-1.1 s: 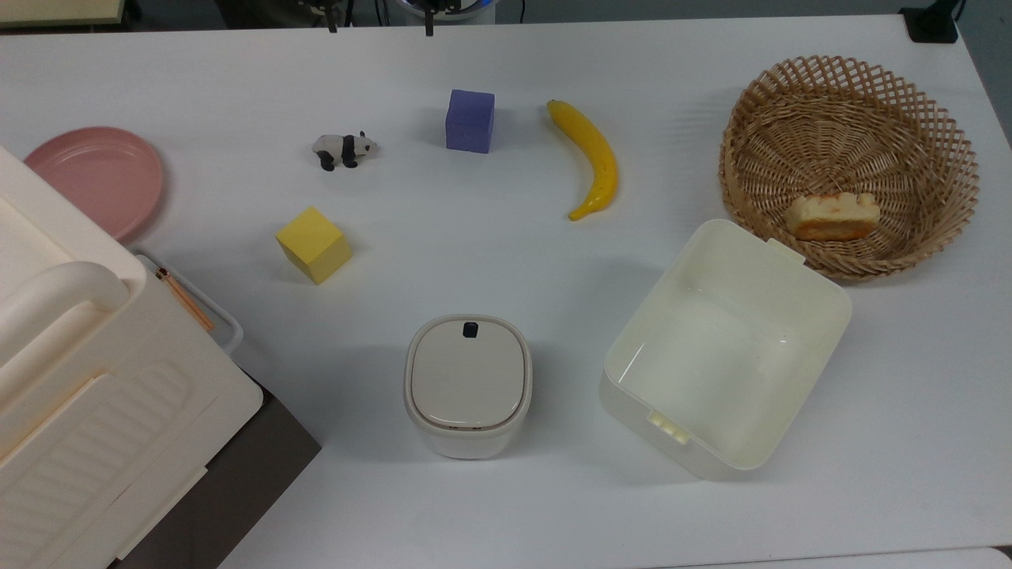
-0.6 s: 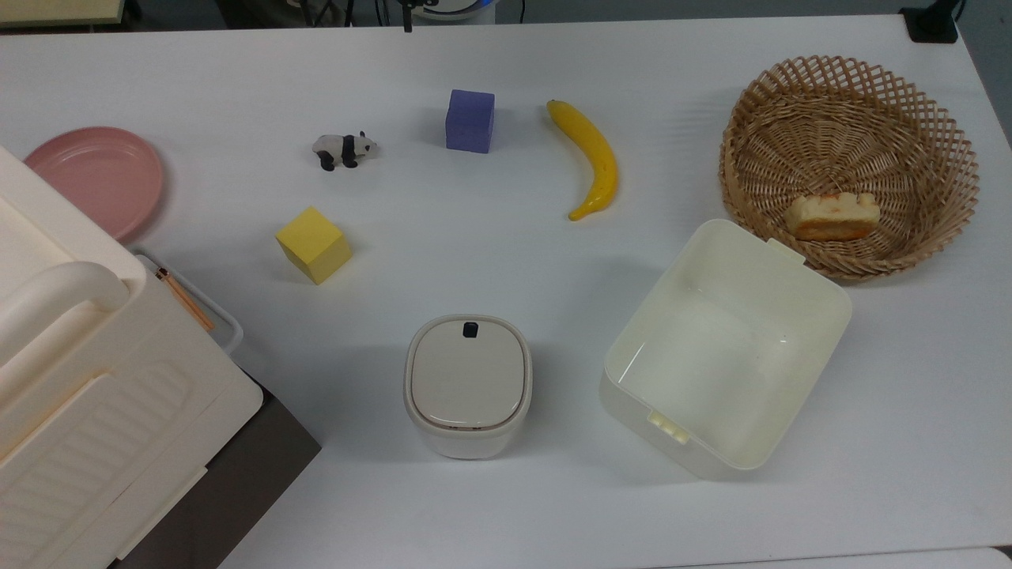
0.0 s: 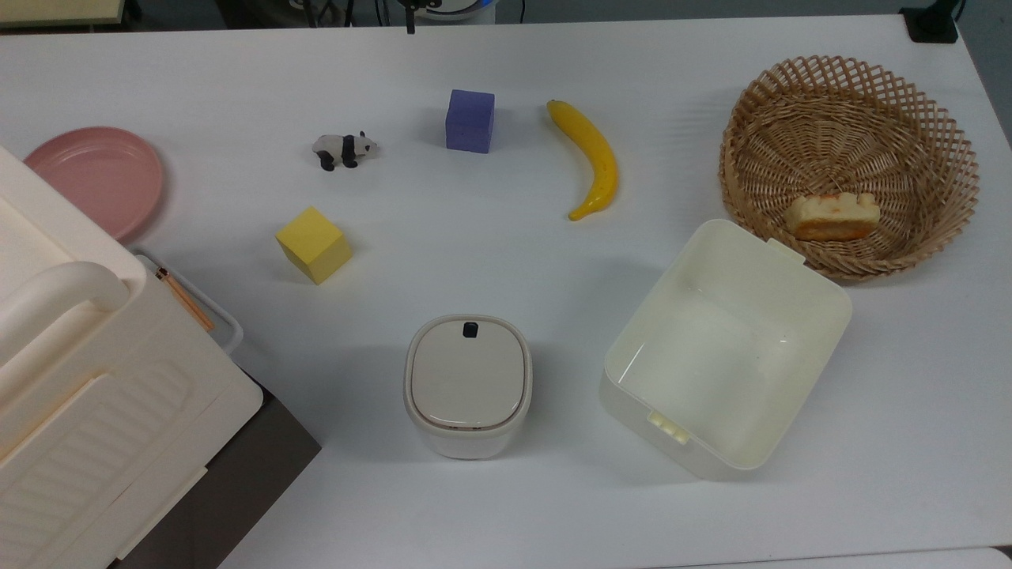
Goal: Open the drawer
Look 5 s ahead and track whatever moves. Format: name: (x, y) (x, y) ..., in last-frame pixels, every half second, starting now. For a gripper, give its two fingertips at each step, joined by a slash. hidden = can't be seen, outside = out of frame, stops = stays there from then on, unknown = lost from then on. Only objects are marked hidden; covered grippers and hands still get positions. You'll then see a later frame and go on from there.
wooden drawer with white handle: (95, 373) (95, 373) (95, 373) (95, 373) (95, 373) (95, 373) (95, 373) (95, 373) (95, 373) (98, 370) (118, 354)
gripper: (320, 20)/(409, 26) (317, 20)/(406, 26) (315, 19)/(404, 25) (315, 19)/(404, 25) (312, 50)/(402, 57) (292, 135)/(383, 137) (228, 226)/(317, 203) (180, 285)/(259, 265) (187, 306)/(255, 284) (206, 316)/(235, 306) (231, 314)/(250, 308)

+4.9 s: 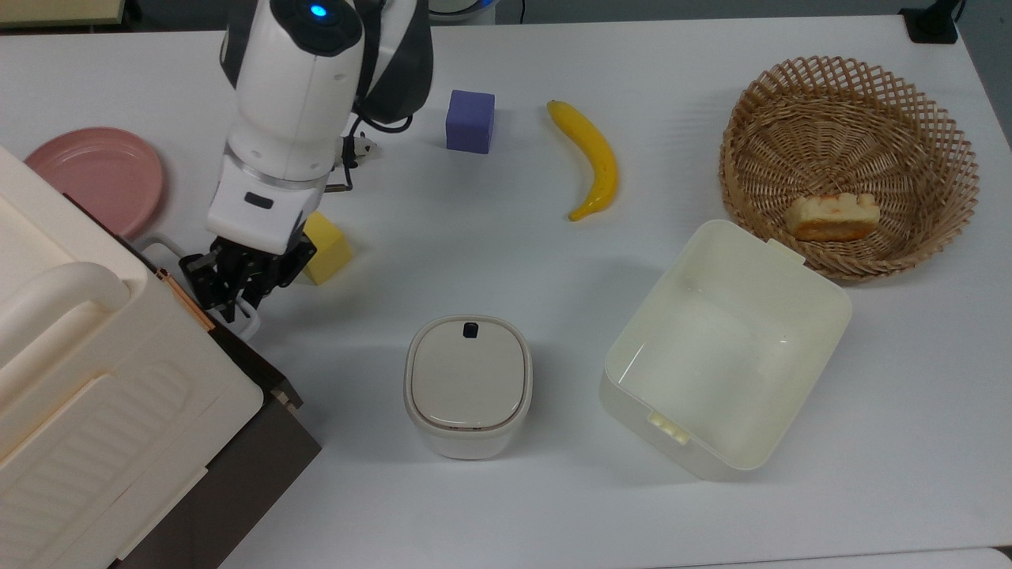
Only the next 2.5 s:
wooden drawer with white handle: (112, 359) (163, 317) (191, 294) stops
gripper: (227, 315)/(247, 309) (296, 281)/(311, 276) (321, 260)/(336, 255) (314, 252)/(345, 248) (361, 184)/(405, 181) (457, 95)/(537, 101)

